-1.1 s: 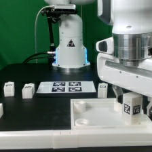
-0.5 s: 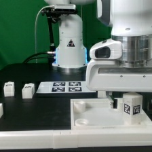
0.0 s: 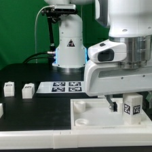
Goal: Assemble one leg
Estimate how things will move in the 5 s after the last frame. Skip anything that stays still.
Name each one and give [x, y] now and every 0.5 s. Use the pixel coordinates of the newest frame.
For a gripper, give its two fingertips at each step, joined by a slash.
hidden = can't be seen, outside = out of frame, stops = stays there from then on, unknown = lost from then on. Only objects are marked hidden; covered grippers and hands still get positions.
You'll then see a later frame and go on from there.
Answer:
white table leg with tags: [132, 109] [133, 109] [132, 109] [132, 109] [132, 108] [132, 108] [132, 108] [132, 108] [120, 107] [108, 107] [105, 107]
white square tabletop: [109, 116] [109, 116] [109, 116] [109, 116] [109, 116] [109, 116] [109, 116] [109, 116] [100, 112] [91, 110] [90, 111]
robot gripper: [116, 111]/[146, 108] [123, 111]/[141, 109] [123, 109]/[140, 112] [125, 107]/[138, 114] [124, 104]/[144, 117] [119, 107]/[151, 114] [115, 110]/[150, 110] [123, 110]/[142, 110] [112, 107]/[126, 111] [101, 104]/[113, 112] [97, 103]/[109, 113]

